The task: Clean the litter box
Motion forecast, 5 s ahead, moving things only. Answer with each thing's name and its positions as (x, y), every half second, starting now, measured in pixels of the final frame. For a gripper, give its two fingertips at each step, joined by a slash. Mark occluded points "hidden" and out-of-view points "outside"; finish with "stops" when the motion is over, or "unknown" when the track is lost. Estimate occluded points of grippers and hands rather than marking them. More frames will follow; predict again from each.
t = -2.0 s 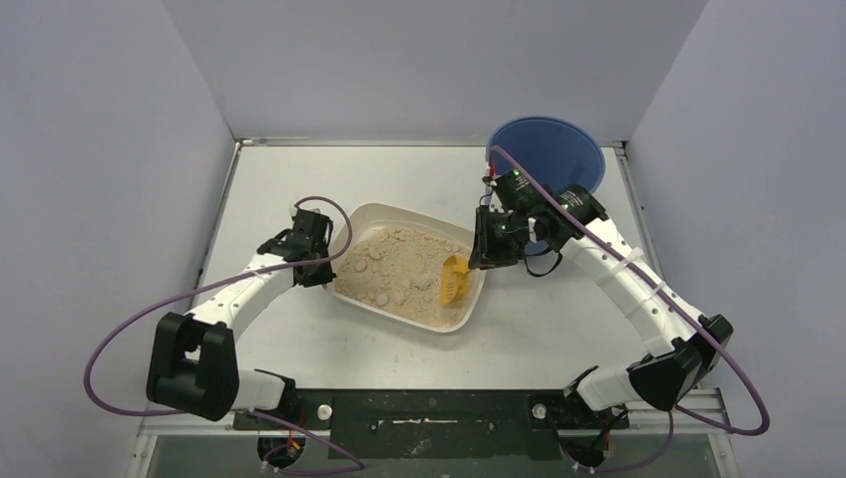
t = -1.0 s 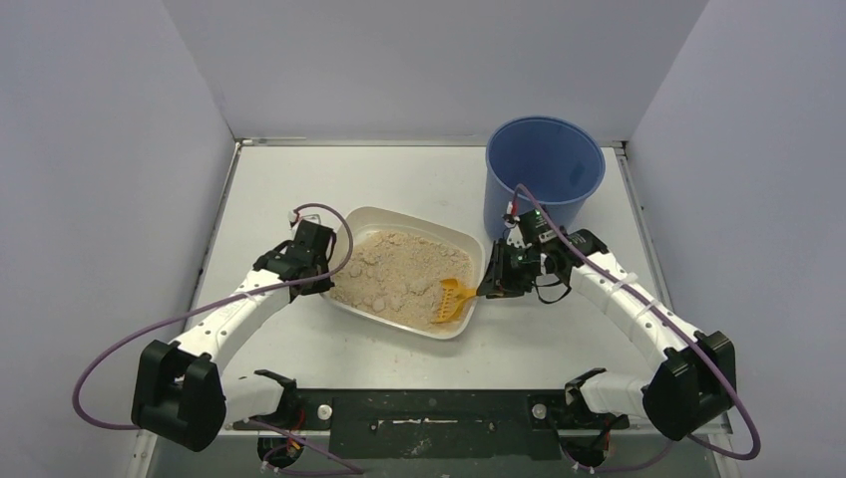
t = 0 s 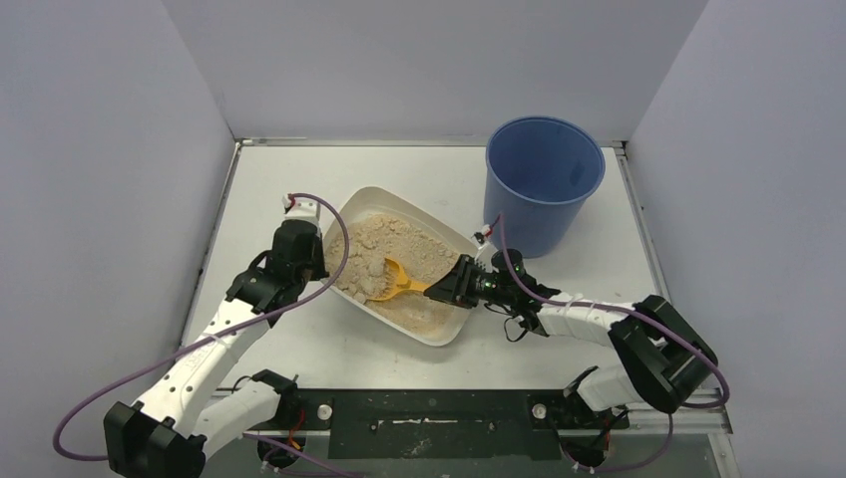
beige litter tray: (400, 265) (399, 264) (403, 271) (408, 280) stops
yellow litter scoop: (398, 281) (379, 269) (377, 267) (395, 275) (411, 272) (419, 276) (424, 275) (421, 281) (423, 274) (427, 267) (429, 267)
robot's right gripper: (426, 294)/(430, 296) (406, 284)/(410, 286) (408, 282)/(410, 284) (427, 288)/(429, 291) (444, 286)/(445, 287) (457, 289)/(457, 291) (463, 287)/(462, 288) (463, 286)/(462, 288) (465, 283)/(463, 285) (472, 276)/(471, 278) (474, 276)/(473, 278)

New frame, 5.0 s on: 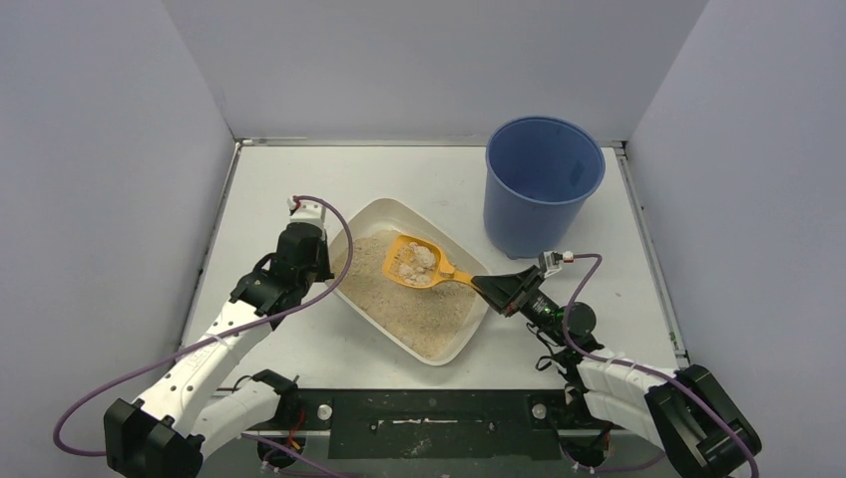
yellow litter scoop: (430, 267) (432, 260) (444, 217) (481, 189) (530, 178) (567, 180) (584, 168) (553, 155) (546, 146) (504, 156) (468, 212)
robot's right gripper: (474, 276)/(473, 279) (477, 271)/(476, 273) (490, 236)/(489, 238) (516, 199)/(516, 202) (567, 193)/(570, 197) (583, 204)/(590, 209) (587, 189)/(598, 189) (553, 185)/(562, 179) (547, 173)/(557, 167) (517, 173)/(527, 167) (484, 221)/(492, 219)

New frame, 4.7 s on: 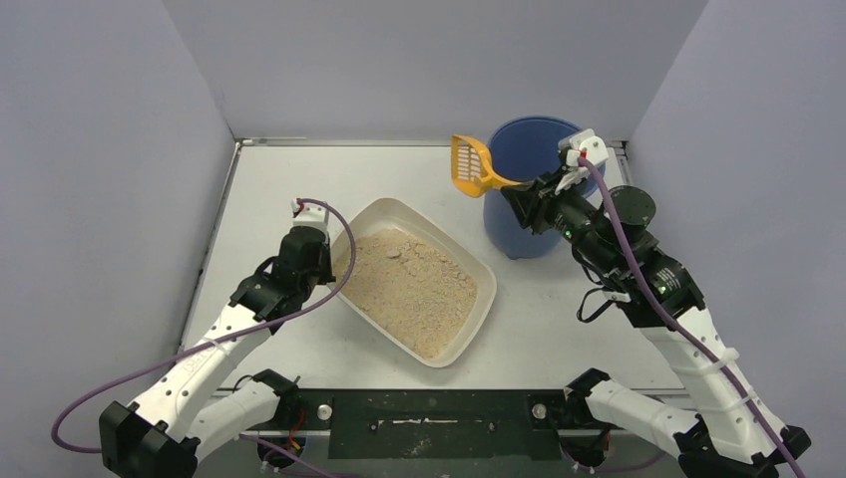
beige litter tray: (412, 281) (412, 283) (415, 286) (430, 301) (433, 306) (435, 309) stops
yellow litter scoop: (481, 170) (456, 248) (472, 277) (483, 289) (469, 290) (451, 289) (423, 288) (421, 283) (420, 278) (426, 272) (427, 272)
robot's left gripper: (322, 259)/(327, 259) (322, 261)/(327, 261) (324, 272)/(329, 272) (339, 300)/(343, 299) (344, 317)/(349, 317) (346, 315)/(350, 315) (348, 312)/(352, 312) (349, 305)/(353, 305) (348, 288)/(353, 289) (349, 276)/(354, 277) (353, 269)/(358, 270)
robot's right gripper: (504, 187)/(513, 182) (478, 244)/(486, 243) (494, 265)/(501, 268) (503, 278)/(510, 281) (498, 283)/(505, 287) (475, 285)/(480, 289) (450, 286)/(455, 290) (443, 287)/(446, 291) (453, 285)/(455, 288) (458, 280)/(459, 282) (466, 281)/(467, 283)

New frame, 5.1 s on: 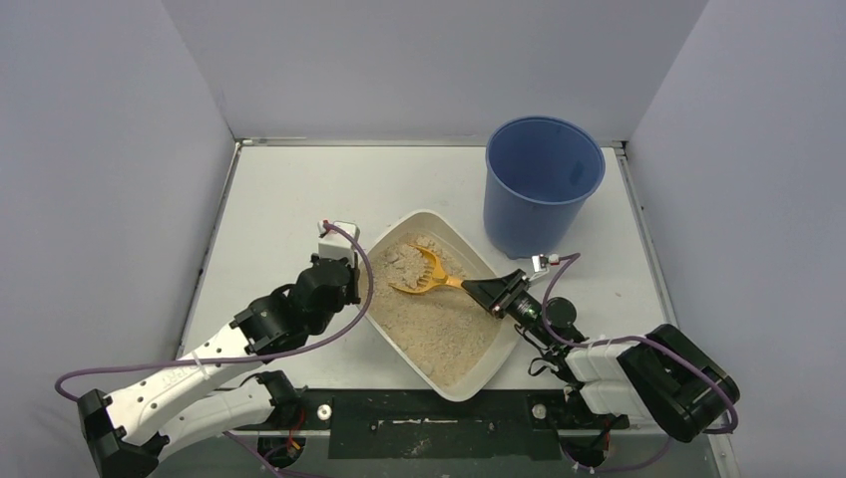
yellow litter scoop: (427, 272) (415, 271) (415, 275) (424, 280) (433, 266) (448, 264) (448, 268) (442, 281) (446, 271) (449, 272) (452, 242)
robot's left gripper: (353, 268)/(358, 269) (348, 264)/(353, 265) (345, 268)/(350, 269) (344, 279)/(349, 279) (338, 293)/(342, 292) (339, 292)/(343, 292) (328, 294)/(352, 288) (318, 274)/(357, 263) (312, 264)/(353, 256) (307, 254)/(351, 251) (305, 249)/(350, 249)
robot's right gripper: (463, 281)/(464, 283) (451, 280)/(451, 283) (451, 279)/(451, 282) (461, 286)/(462, 290) (480, 270)/(478, 271) (494, 277)/(492, 278) (491, 280)/(490, 282) (487, 287)/(486, 290) (488, 283)/(487, 285) (492, 282)/(491, 285) (493, 264)/(492, 267)

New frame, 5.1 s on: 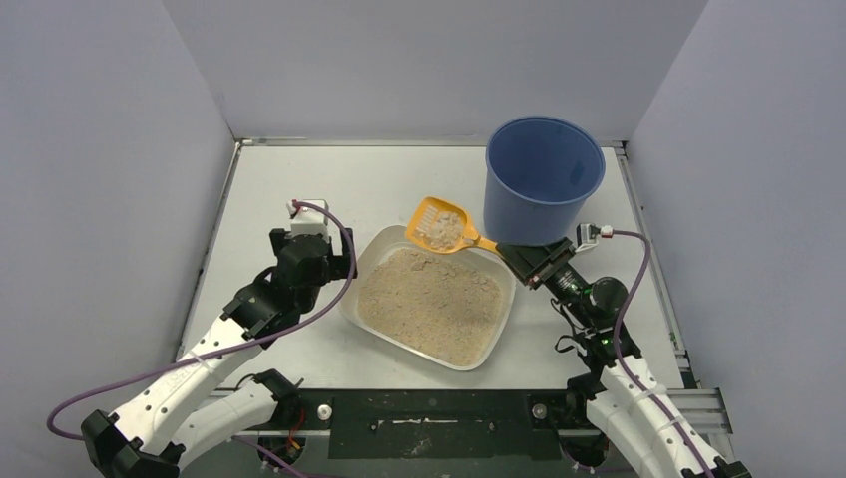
yellow litter scoop: (453, 231) (498, 167) (560, 152) (577, 162) (556, 137) (519, 131) (483, 189) (479, 263) (487, 285) (499, 288) (509, 297)
robot's left gripper: (305, 249)/(349, 249) (302, 249)/(347, 249) (303, 249)/(348, 249) (302, 247)/(347, 248) (300, 247)/(346, 248) (306, 249)/(351, 251) (324, 261)/(364, 265) (339, 260)/(370, 263) (359, 272)/(364, 273) (361, 282)/(365, 283) (341, 281)/(345, 281)
robot's right gripper: (499, 244)/(498, 247) (540, 195)/(540, 198) (584, 176)/(589, 180) (580, 175)/(591, 175) (559, 156)/(569, 151) (534, 147)/(544, 141) (513, 197)/(521, 192) (505, 260)/(511, 257) (507, 274)/(515, 273) (513, 270)/(521, 270) (520, 276)/(529, 275)

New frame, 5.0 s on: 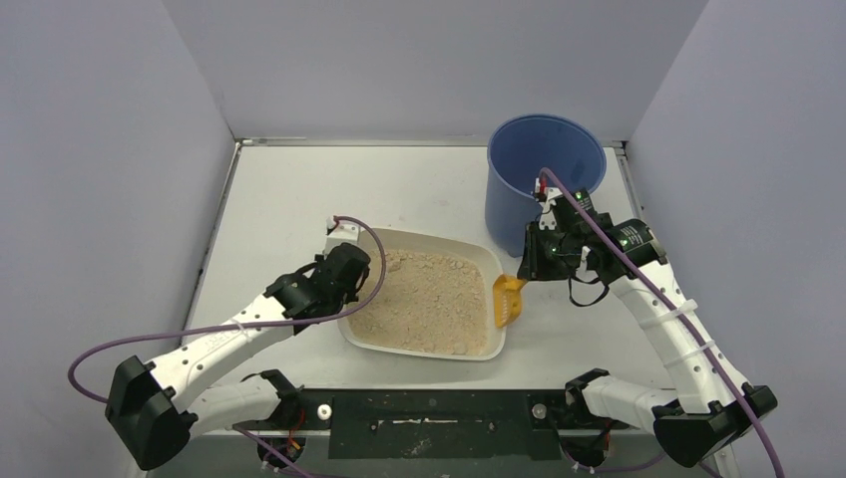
yellow litter scoop: (509, 297) (495, 318) (483, 325) (469, 327) (444, 323) (411, 314) (389, 309) (393, 314) (404, 310) (423, 288) (428, 285)
robot's right gripper: (520, 276)/(529, 276) (508, 294)/(516, 294) (507, 309)/(513, 309) (501, 332)/(507, 334) (463, 329)/(468, 331) (418, 313)/(422, 315) (418, 308)/(421, 311) (427, 315)/(428, 319) (444, 310)/(444, 314) (465, 291)/(465, 294) (472, 293)/(471, 295)

